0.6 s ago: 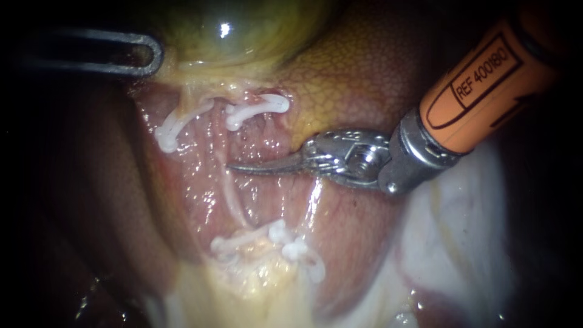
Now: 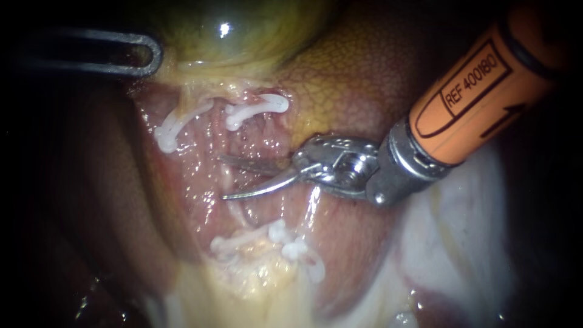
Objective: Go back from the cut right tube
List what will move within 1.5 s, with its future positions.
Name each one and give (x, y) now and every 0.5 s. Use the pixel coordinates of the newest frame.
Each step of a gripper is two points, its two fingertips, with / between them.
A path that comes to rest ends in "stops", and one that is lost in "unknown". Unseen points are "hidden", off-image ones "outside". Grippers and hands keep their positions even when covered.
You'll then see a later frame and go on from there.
right gripper (curved scissors): (220, 158)/(223, 198) (265, 169)/(270, 223) (315, 166)/(317, 224) (364, 163)/(365, 224)

